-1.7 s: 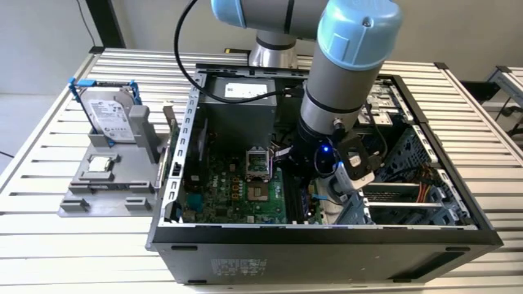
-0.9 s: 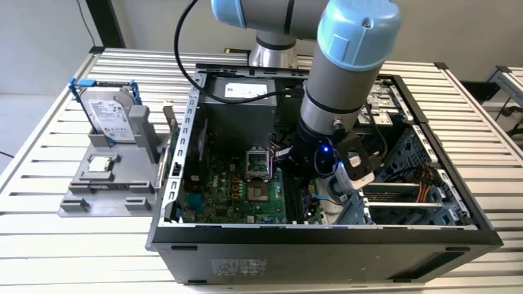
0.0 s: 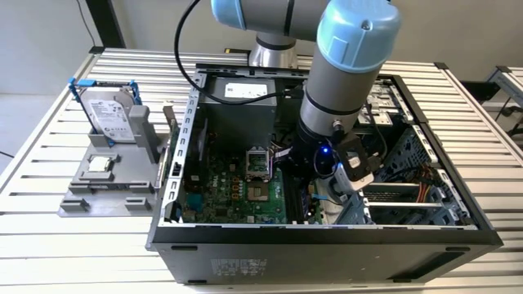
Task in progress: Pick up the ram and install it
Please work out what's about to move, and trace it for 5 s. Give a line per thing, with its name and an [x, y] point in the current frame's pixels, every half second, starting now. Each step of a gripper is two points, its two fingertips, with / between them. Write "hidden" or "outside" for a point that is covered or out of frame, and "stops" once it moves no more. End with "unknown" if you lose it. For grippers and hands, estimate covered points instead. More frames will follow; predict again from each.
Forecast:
gripper: [306, 186]/[299, 186] [326, 183]/[281, 182] [327, 181]/[282, 180] [330, 176]/[283, 174] [331, 173]/[284, 171] [306, 176]/[306, 176] stops

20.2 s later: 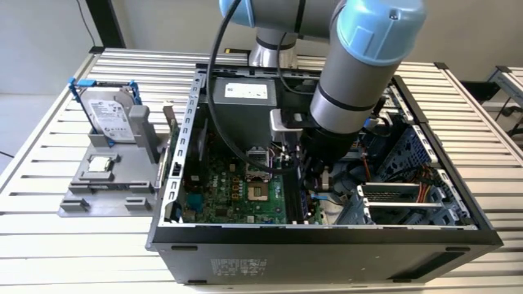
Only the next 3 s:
RAM stick: [303, 195] [304, 192] [305, 188] [306, 183] [308, 178] [309, 173] [311, 168]
gripper: [304, 187]/[304, 187] [304, 188]/[304, 188] [306, 182]/[306, 182] [309, 174]/[309, 174] [312, 167]/[312, 167] stops

